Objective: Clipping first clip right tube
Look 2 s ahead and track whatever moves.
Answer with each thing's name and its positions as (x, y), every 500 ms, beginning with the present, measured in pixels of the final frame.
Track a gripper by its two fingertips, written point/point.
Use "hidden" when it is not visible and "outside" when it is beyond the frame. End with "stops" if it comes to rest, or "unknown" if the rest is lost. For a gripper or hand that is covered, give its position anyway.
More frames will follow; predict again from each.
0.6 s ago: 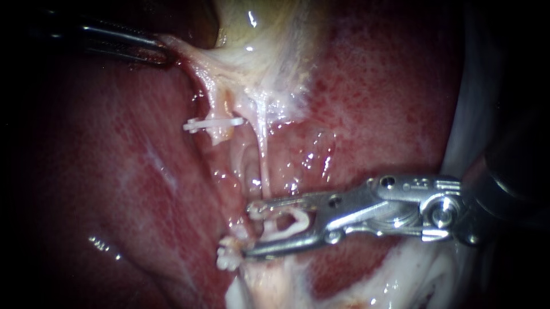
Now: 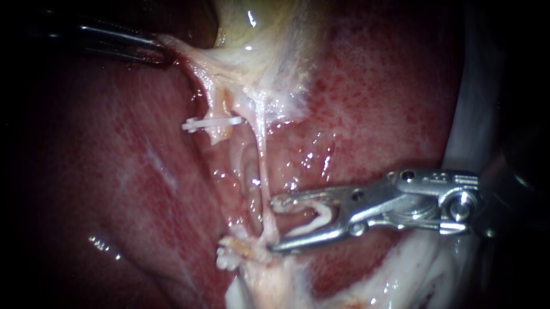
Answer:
white surgical clip: (306, 219) (301, 207) (272, 215) (269, 236) (267, 235)
right gripper: (271, 203)/(268, 248) (273, 192)/(267, 231) (248, 198)/(240, 237) (235, 220)/(235, 264) (232, 222)/(233, 261)

